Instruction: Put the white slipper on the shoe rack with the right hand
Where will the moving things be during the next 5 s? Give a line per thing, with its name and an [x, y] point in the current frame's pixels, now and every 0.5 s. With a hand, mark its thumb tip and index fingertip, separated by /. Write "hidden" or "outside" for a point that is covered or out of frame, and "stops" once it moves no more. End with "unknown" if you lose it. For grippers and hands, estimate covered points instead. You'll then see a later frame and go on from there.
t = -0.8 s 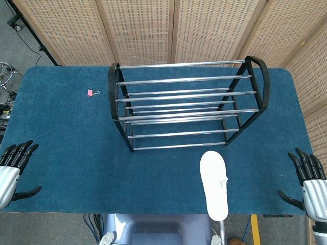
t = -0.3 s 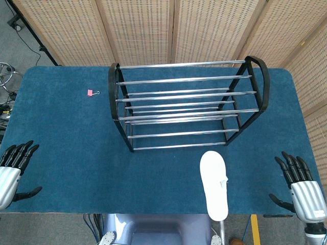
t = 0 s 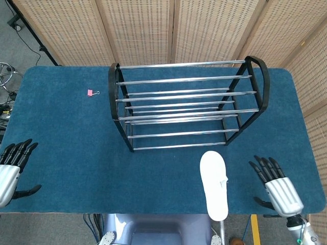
white slipper: [214, 185] [214, 185] [214, 185] [214, 184] [216, 187] [214, 187] [211, 182] [216, 180] [217, 178] [212, 162] [207, 145]
left robot hand: [41, 186]/[38, 143] [40, 185]/[36, 143] [39, 184]/[34, 142] [38, 184]/[33, 142] [38, 184]/[33, 142] [39, 184]/[34, 142] [38, 184]/[33, 142] [39, 184]/[33, 142] [39, 185]/[34, 142] [37, 184]/[30, 141] [34, 182]/[26, 139]
right robot hand: [254, 198]/[249, 162] [230, 194]/[218, 162] [225, 189]/[213, 159] [221, 184]/[211, 158] [216, 177]/[210, 165] [211, 171]/[207, 167] [208, 166]/[204, 161] [211, 164]/[207, 158] [212, 162]/[207, 155] [208, 145]/[204, 138] [205, 128]/[203, 122]

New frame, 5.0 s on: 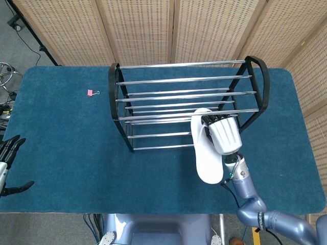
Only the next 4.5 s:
white slipper: [207, 145] [205, 136] [205, 128] [204, 118] [203, 113] [203, 107] stops
right robot hand: [205, 128]/[203, 122] [203, 117]/[201, 110] [205, 108]/[203, 104] [205, 100]/[203, 93] [206, 96]/[205, 87] [206, 95]/[205, 82] [203, 102]/[201, 83] [200, 115]/[198, 96] [207, 138]/[204, 119] [213, 153]/[210, 134]

